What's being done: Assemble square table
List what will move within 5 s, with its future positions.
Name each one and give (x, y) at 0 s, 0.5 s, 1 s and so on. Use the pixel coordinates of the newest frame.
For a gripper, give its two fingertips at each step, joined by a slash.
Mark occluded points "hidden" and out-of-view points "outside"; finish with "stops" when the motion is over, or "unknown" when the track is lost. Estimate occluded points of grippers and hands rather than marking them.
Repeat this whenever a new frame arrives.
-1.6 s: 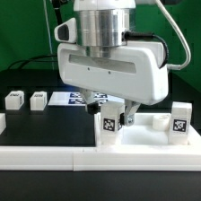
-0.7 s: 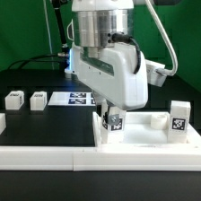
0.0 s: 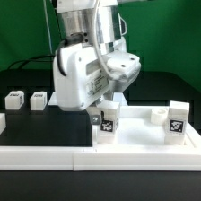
white square tabletop: (143, 132) (145, 134) (146, 136) stops
gripper: (105, 115)/(99, 121) (110, 114)/(101, 121) (119, 105)/(101, 119) (125, 83)/(109, 94) (125, 83)/(109, 94) (125, 84)/(109, 95) (123, 86)/(122, 95) (109, 92)/(121, 97) (90, 96)/(124, 97) (84, 97)/(123, 96) (87, 109)/(123, 106)

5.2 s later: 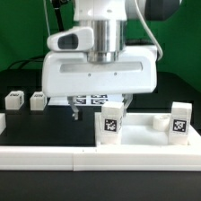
white square tabletop: (146, 136) (146, 136) (145, 136) (142, 134) (139, 133) (126, 130) (113, 127) (106, 125) (106, 124) (106, 125) (104, 126)
white tagged table leg: (112, 124) (112, 124) (111, 124) (111, 123) (111, 122) (111, 121) (113, 118) (118, 115) (132, 112) (136, 110) (138, 108)
white tagged table leg: (180, 124) (180, 124) (179, 124) (178, 122) (176, 120) (166, 114) (155, 108) (148, 103) (143, 99) (129, 96) (112, 95)
gripper: (82, 120)/(117, 117) (79, 134)/(113, 133) (88, 134)/(102, 133) (91, 133)/(95, 133) (91, 133)/(95, 133) (79, 133)/(82, 133) (80, 133)/(83, 133) (80, 134)/(82, 134) (92, 135)/(93, 134) (106, 137)/(106, 136) (114, 138)/(113, 136)

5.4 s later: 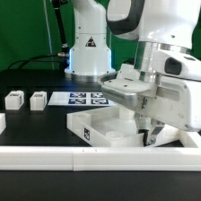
white square tabletop: (123, 128) (116, 128) (105, 128) (101, 130) (107, 132) (115, 133) (123, 133) (129, 134) (131, 134) (130, 134) (129, 134)
white tagged table leg: (163, 109) (156, 107) (144, 106) (132, 105) (133, 105) (140, 105) (147, 105) (153, 106) stops
white tagged table leg: (127, 96) (112, 96) (95, 96) (80, 99) (79, 101) (85, 102) (92, 103) (98, 104) stops
gripper: (148, 141)/(145, 140) (146, 141)/(143, 140) (148, 138)/(145, 136) (143, 137)/(140, 136) (146, 136)/(142, 136) (150, 137)/(147, 136) (159, 135)/(155, 135) (174, 136)/(170, 135) (173, 138)/(148, 132) (172, 140)/(138, 130) (171, 140)/(137, 131)

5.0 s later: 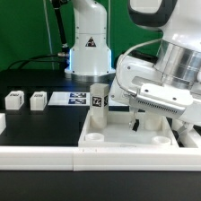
white square tabletop: (129, 134) (124, 133) (122, 133) stops
gripper: (171, 140)/(137, 131) (143, 105)/(107, 93) (99, 106)/(70, 90) (87, 101)/(67, 87) (41, 89)/(45, 78) (38, 90)/(53, 80) (21, 86)/(50, 83) (17, 85)/(49, 85) (20, 86)/(51, 85) (25, 88)/(54, 86) (28, 91)/(57, 88)

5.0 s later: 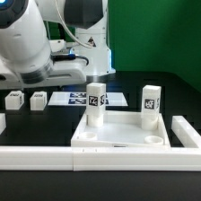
white tagged table leg: (39, 100) (39, 100) (39, 100) (43, 100) (44, 100) (40, 89) (37, 72) (54, 57) (67, 59) (88, 63) (106, 69)
gripper: (28, 91)/(57, 88) (25, 93)/(51, 91) (29, 100)/(54, 97) (35, 101)/(53, 99) (39, 101)/(50, 99) (34, 88)/(46, 86) (30, 75)/(43, 71) (46, 59)/(62, 56) (49, 53)/(65, 52) (87, 63)/(104, 63) (97, 66)/(115, 67)

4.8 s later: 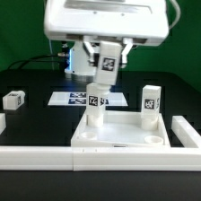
white tagged table leg: (107, 68) (103, 72) (137, 79) (163, 87) (153, 96) (151, 103) (155, 110) (157, 114) (158, 117) (156, 120) (156, 120)
gripper: (97, 65)/(115, 66) (94, 70)/(111, 71) (145, 82)/(162, 80) (155, 83)/(173, 81) (139, 96)/(157, 96) (142, 103)/(159, 102) (146, 109)/(163, 108) (147, 110)/(165, 109) (148, 114)/(165, 113) (147, 120)/(164, 119) (139, 120)/(171, 118)

